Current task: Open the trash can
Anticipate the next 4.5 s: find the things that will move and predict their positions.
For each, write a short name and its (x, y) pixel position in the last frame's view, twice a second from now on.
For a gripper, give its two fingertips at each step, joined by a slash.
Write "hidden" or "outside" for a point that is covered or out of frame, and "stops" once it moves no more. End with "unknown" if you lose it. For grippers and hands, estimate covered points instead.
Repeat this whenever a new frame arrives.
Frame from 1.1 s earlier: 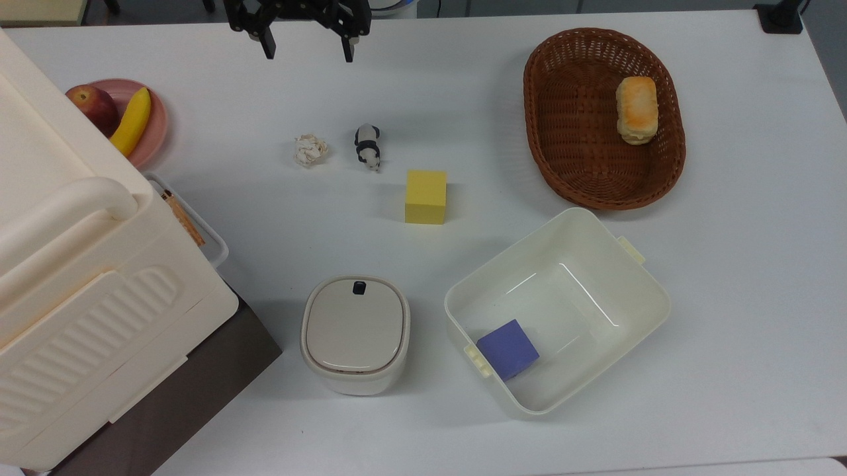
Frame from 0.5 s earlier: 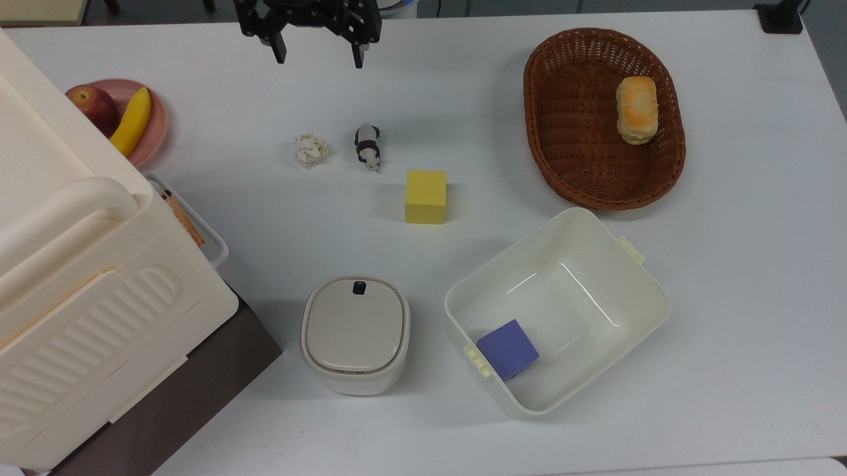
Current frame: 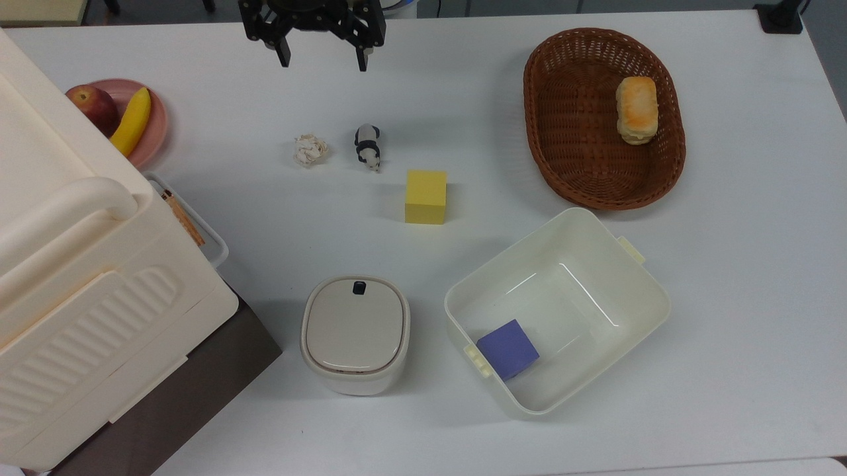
gripper: (291, 63)/(361, 67) (314, 88)/(382, 90) (351, 120)/(415, 123) (371, 136)/(432, 138) (382, 154)/(441, 157) (388, 168)/(441, 173) (395, 197)/(403, 198) (366, 259)/(377, 261) (356, 285)/(367, 287) (352, 273)/(363, 275)

